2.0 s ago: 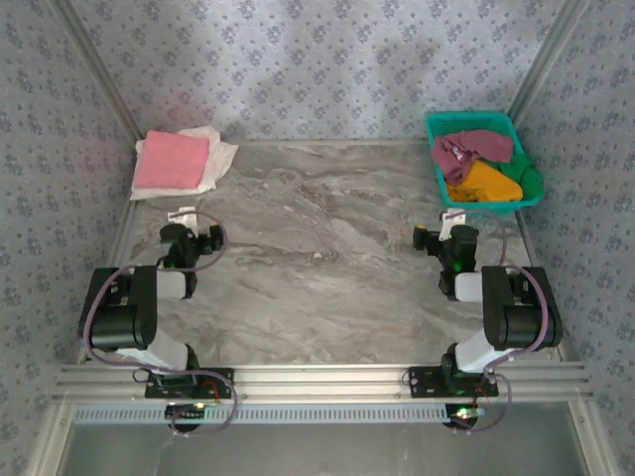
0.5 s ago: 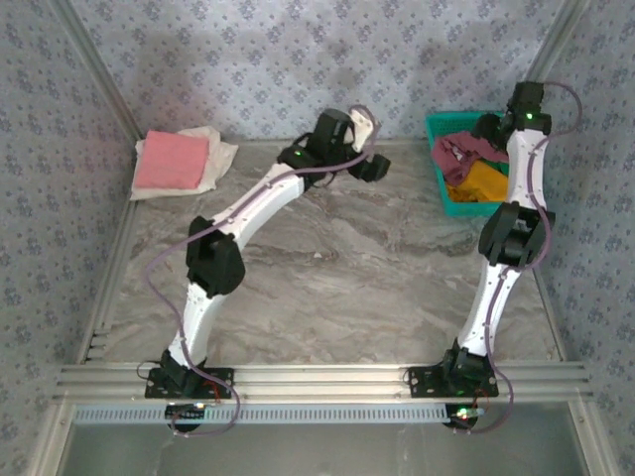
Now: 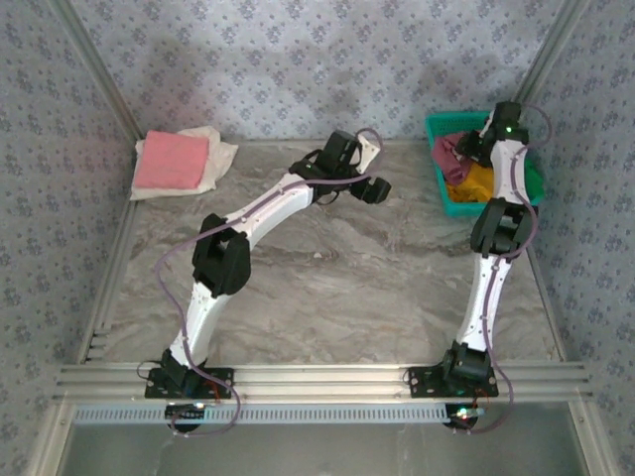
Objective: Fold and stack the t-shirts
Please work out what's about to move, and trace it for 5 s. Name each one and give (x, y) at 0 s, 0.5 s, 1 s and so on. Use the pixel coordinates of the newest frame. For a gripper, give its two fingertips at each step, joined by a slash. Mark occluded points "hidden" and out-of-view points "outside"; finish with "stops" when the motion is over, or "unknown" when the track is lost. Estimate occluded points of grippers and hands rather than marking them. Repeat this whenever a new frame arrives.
maroon t-shirt with star print: (468, 154) (461, 147) (454, 109) (394, 168) (334, 226) (321, 238) (321, 238) (310, 236) (302, 235) stops
robot's left gripper: (362, 174)/(386, 188) (348, 175)/(374, 190) (330, 167)/(359, 182) (271, 161)/(307, 175) (238, 186)/(274, 195) (287, 189)/(312, 199) (304, 197)/(305, 198) (260, 182)/(260, 182) (233, 197)/(233, 197) (231, 205)/(231, 205) (228, 205)/(228, 205)
robot's right gripper: (461, 149)/(474, 157) (465, 140)/(465, 140) (472, 82)/(473, 82) (413, 67)/(415, 67) (372, 163)/(403, 165) (389, 188)/(415, 195) (383, 187)/(407, 195) (359, 184)/(379, 190) (346, 208)/(363, 212) (310, 225)/(328, 215) (305, 246)/(315, 233)

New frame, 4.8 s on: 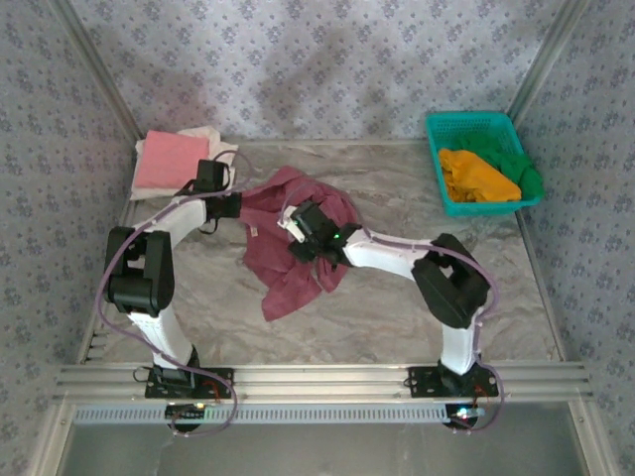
maroon t-shirt with star print: (302, 236) (299, 227) (297, 223) (301, 239) (303, 239) (303, 239) (303, 239) (305, 239) stops
robot's left gripper: (230, 205)/(230, 205) (223, 208)/(223, 208) (217, 205)/(217, 205) (205, 198)/(224, 196) (233, 240)/(252, 235) (248, 259)/(257, 256) (240, 258)/(240, 258) (209, 261)/(211, 259) (224, 248)/(240, 245) (287, 294)/(309, 303) (278, 286)/(278, 286)
robot's right gripper: (297, 245)/(312, 227) (320, 234)/(321, 233) (338, 203)/(339, 203) (333, 225)/(344, 218) (331, 221)/(347, 217) (336, 208)/(355, 205) (339, 207)/(340, 207) (374, 185)/(379, 186) (375, 202)/(396, 206) (381, 230)/(401, 235) (392, 262)/(412, 271)

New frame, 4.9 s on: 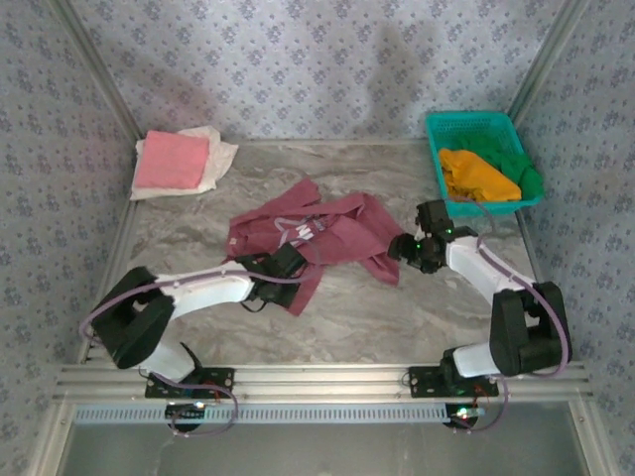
maroon t-shirt with star print: (310, 239) (310, 238) (311, 238) (311, 237) (310, 235) (309, 234) (306, 219) (302, 197) (310, 162) (326, 119) (317, 190)
robot's left gripper: (283, 291)/(283, 291) (272, 278)/(297, 289) (297, 298)/(307, 305) (276, 281)/(276, 281) (246, 256)/(246, 256) (227, 261)/(227, 261) (203, 255)/(203, 255) (209, 189)/(209, 189) (205, 39)/(205, 39) (214, 91)/(214, 91) (210, 271)/(215, 271)
robot's right gripper: (392, 254)/(412, 262) (384, 271)/(401, 280) (383, 268)/(399, 278) (394, 269)/(395, 269) (394, 255)/(404, 262) (387, 272)/(398, 279) (398, 249)/(399, 249) (413, 170)/(413, 171) (421, 52)/(422, 52) (424, 96)/(425, 96) (406, 246)/(414, 248)

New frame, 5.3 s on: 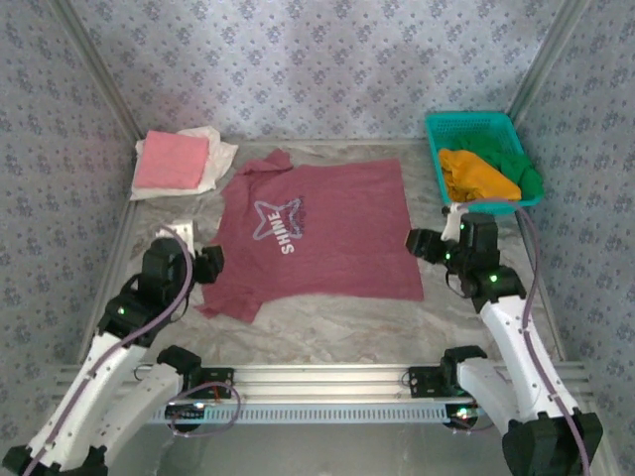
maroon t-shirt with star print: (312, 233) (312, 237) (312, 240) (321, 263) (321, 263) (321, 263) (321, 263) (321, 262) (320, 260) stops
robot's left gripper: (196, 249)/(217, 248) (240, 225)/(251, 225) (243, 256)/(250, 254) (250, 270)/(257, 268) (256, 158)/(282, 165) (268, 172)/(284, 183) (265, 180)/(281, 191) (265, 177)/(268, 179) (227, 150)/(238, 152) (241, 183)/(253, 184) (250, 208)/(259, 206)
robot's right gripper: (410, 236)/(427, 239) (385, 215)/(385, 215) (381, 237)/(382, 237) (401, 256)/(401, 257) (385, 224)/(386, 224) (385, 226)/(386, 226) (386, 227)/(387, 228) (389, 231)/(390, 231) (389, 233)/(390, 234) (388, 230)/(388, 230) (386, 214)/(387, 214)

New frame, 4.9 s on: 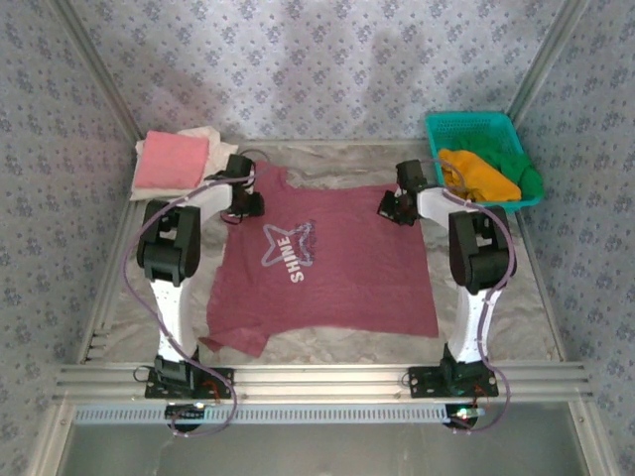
maroon t-shirt with star print: (320, 260) (320, 242) (320, 224) (320, 213) (320, 213) (320, 213) (320, 213) (320, 213) (320, 213) (320, 215) (319, 218)
robot's left gripper: (249, 211)/(259, 210) (257, 180)/(265, 177) (246, 153)/(259, 148) (203, 245)/(222, 235) (206, 284)/(221, 273) (215, 279)/(221, 274) (213, 268)/(217, 265) (223, 286)/(234, 280) (245, 294)/(260, 291) (258, 275)/(258, 275) (264, 309)/(281, 307)
robot's right gripper: (386, 214)/(386, 214) (387, 191)/(387, 191) (389, 160)/(389, 161) (374, 204)/(381, 206) (398, 252)/(404, 255) (398, 250)/(405, 253) (401, 252)/(407, 255) (404, 252)/(410, 256) (403, 253)/(409, 257) (405, 256)/(412, 259) (409, 255)/(416, 259)

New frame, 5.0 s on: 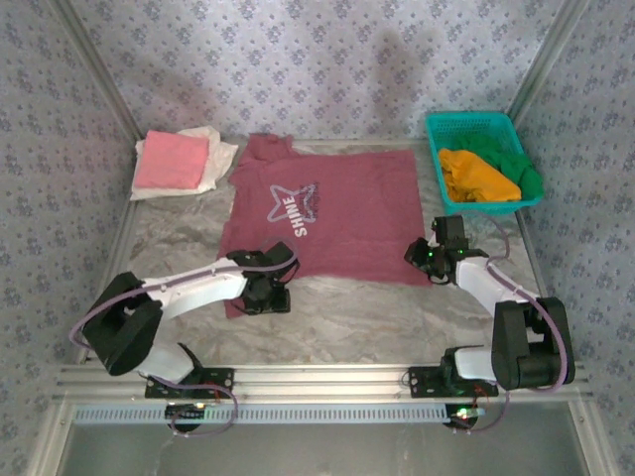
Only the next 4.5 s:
maroon t-shirt with star print: (319, 218) (319, 218) (319, 218) (319, 218) (319, 218) (319, 218) (319, 218) (320, 220) (324, 227) (327, 230)
robot's left gripper: (265, 309)/(281, 307) (215, 318)/(232, 307) (223, 319)/(237, 310) (226, 317)/(227, 316) (228, 298)/(228, 298) (223, 297)/(223, 297) (223, 296)/(223, 296) (219, 293)/(219, 293) (216, 298)/(216, 298) (218, 274)/(218, 274)
robot's right gripper: (409, 255)/(416, 259) (408, 256)/(416, 260) (404, 255)/(412, 259) (403, 254)/(411, 259) (405, 262)/(417, 269) (427, 270)/(440, 283) (424, 277)/(430, 283) (426, 273)/(426, 273) (433, 286)/(433, 287) (437, 275)/(437, 276)

